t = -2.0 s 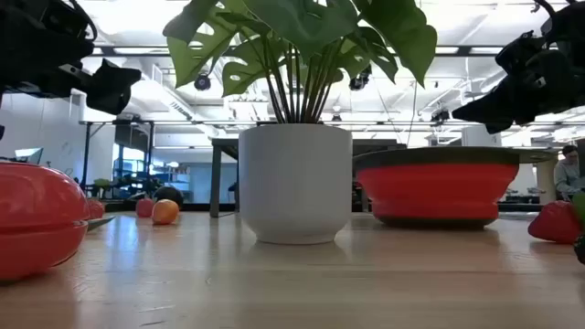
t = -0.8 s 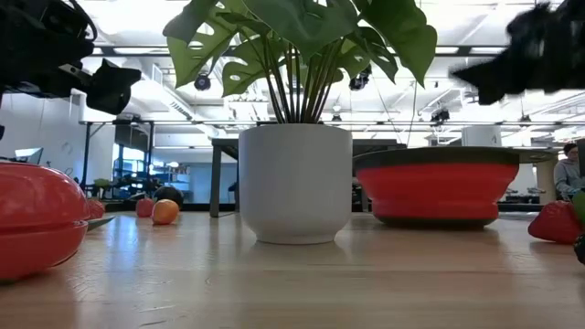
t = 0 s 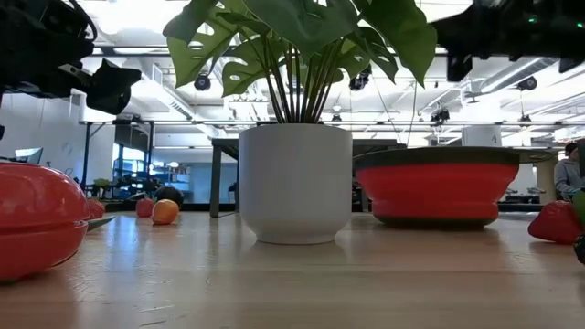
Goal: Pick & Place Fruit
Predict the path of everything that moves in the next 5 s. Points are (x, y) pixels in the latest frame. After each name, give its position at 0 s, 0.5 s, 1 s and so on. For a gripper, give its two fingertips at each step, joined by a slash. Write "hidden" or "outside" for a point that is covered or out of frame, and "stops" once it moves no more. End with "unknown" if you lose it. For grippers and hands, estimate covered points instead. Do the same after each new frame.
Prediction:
red collapsible colander: (438, 186) (438, 186) (438, 186) (438, 186) (438, 186) (438, 186) (438, 186) (457, 181) (442, 136) (404, 103) (369, 98)
robot's right gripper: (418, 31)/(418, 31) (441, 99)/(441, 100) (454, 112)/(463, 121) (452, 140)/(464, 147) (458, 156)/(468, 162) (461, 168)/(471, 174) (464, 180)/(469, 183) (466, 175)/(467, 175) (448, 116)/(448, 117) (413, 77)/(413, 77) (384, 88)/(384, 88)

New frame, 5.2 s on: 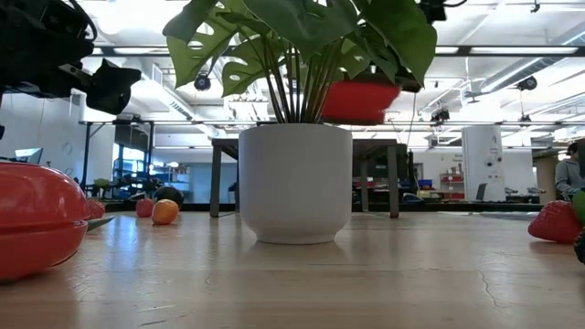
red collapsible colander: (356, 99) (351, 105) (346, 111) stops
robot's right gripper: (371, 91)/(371, 91) (356, 105)/(357, 105) (360, 119)/(360, 119) (359, 118)/(361, 119) (357, 114)/(363, 120) (367, 105)/(375, 112) (397, 64)/(404, 70) (458, 79)/(467, 84) (507, 112)/(517, 116) (507, 148)/(518, 150) (496, 164)/(512, 166)

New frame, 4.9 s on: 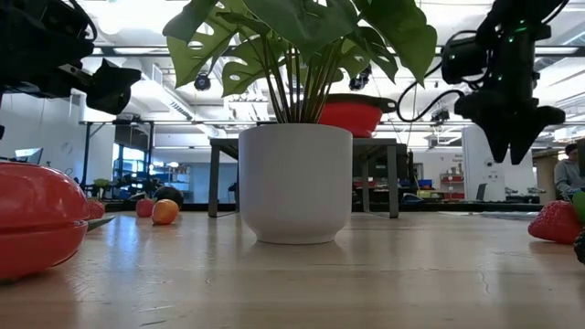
thin gray utensil: (512, 216) (512, 216) (512, 216) (512, 216) (509, 214) (505, 211) (497, 203) (479, 170) hidden hidden hidden
robot's right gripper: (496, 162)/(511, 164) (508, 184)/(525, 185) (512, 204)/(531, 206) (518, 217)/(535, 219) (526, 219)/(533, 220) (525, 219)/(530, 219) (506, 205)/(511, 206) (478, 172)/(482, 173) (440, 118)/(442, 120) (421, 60)/(421, 63) (415, 21)/(415, 24)

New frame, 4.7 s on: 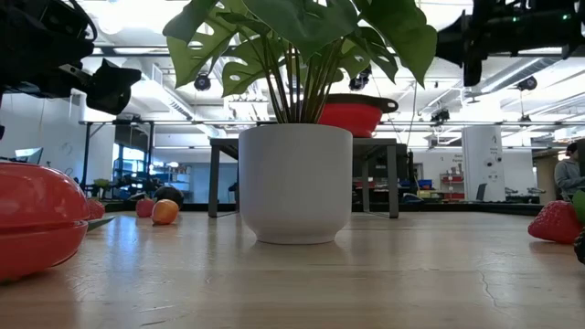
robot's left gripper: (141, 68)/(95, 38) (141, 68)/(95, 39) (141, 68)/(95, 38) (141, 68)/(95, 39) (148, 0)/outside outside outside outside outside outside outside
robot's right gripper: (419, 44)/(419, 47) (404, 7)/(404, 11) (379, 3)/(378, 8) (389, 28)/(389, 33) (393, 45)/(394, 50) (372, 37)/(372, 42) (362, 21)/(362, 26) (360, 6)/(359, 11) outside/(360, 3) outside outside

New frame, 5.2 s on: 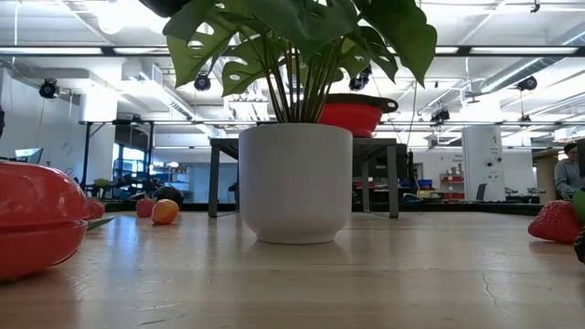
robot's left gripper: outside outside outside outside outside (244, 24)/(246, 23) (250, 72)/(253, 71) (252, 103)/(255, 102) (248, 124)/(251, 123) (245, 128)/(250, 127) (243, 127)/(256, 123)
robot's right gripper: outside outside outside outside (397, 27)/(403, 34) (432, 26)/(440, 29) (450, 36)/(460, 34) (453, 40)/(461, 38) stops

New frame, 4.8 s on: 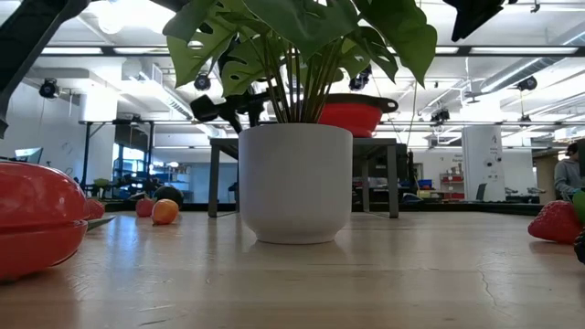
robot's left gripper: (244, 129)/(252, 127) (246, 109)/(263, 101) (215, 63)/(228, 57) (235, 7)/outside (235, 7)/outside outside outside outside stops
robot's right gripper: (453, 42)/(460, 40) (452, 42)/(459, 41) (447, 47)/(453, 48) (454, 73)/(456, 77) (494, 80)/(496, 91) (548, 106)/(554, 114) outside outside outside outside outside

